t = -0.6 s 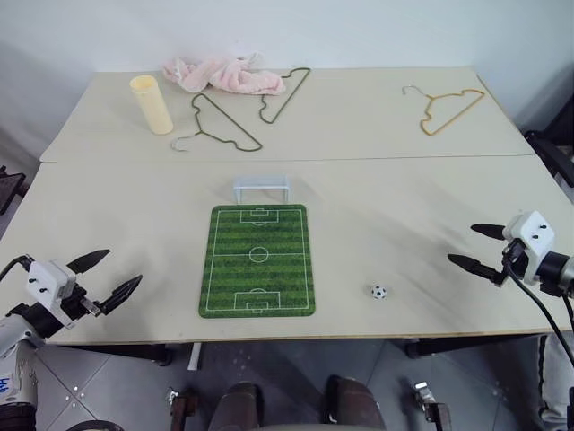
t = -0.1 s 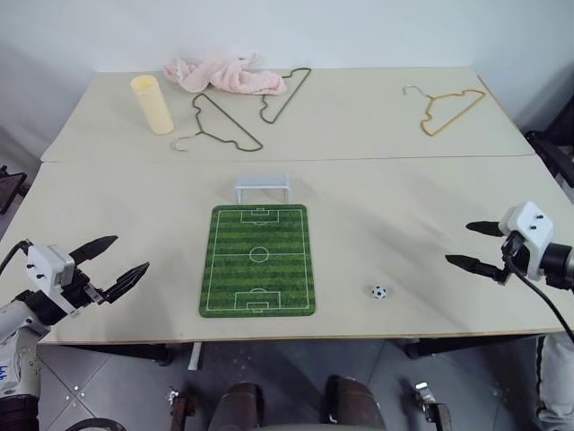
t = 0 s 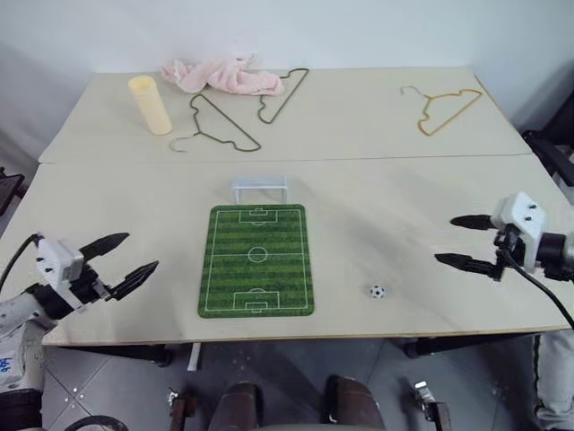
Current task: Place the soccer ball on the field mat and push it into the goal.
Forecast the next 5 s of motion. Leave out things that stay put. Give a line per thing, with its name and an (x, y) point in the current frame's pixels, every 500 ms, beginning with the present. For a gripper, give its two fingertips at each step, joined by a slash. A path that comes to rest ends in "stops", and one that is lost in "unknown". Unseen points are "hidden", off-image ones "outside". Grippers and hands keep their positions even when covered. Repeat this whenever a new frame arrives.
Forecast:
small black-and-white soccer ball: (378, 292) (376, 289) (375, 286) (355, 268) (279, 275) (252, 296) (252, 301) (252, 305) (252, 306) (252, 306) (246, 277)
left gripper: (130, 233)/(160, 260) (146, 244)/(172, 275) (163, 254)/(184, 290) (162, 254)/(183, 291) (165, 265)/(183, 304) (166, 269)/(182, 309) (164, 264)/(181, 304) (163, 260)/(180, 300) (165, 261)/(182, 301) (167, 262)/(184, 302) (154, 257)/(174, 293)
right gripper: (449, 221)/(434, 255) (410, 245)/(404, 273) (370, 268)/(374, 292) (344, 263)/(347, 278) (267, 270)/(271, 285) (239, 290)/(245, 307) (237, 289)/(244, 312) (234, 286)/(242, 312) (239, 301)/(244, 318) (244, 316)/(246, 324) (270, 294)/(271, 307)

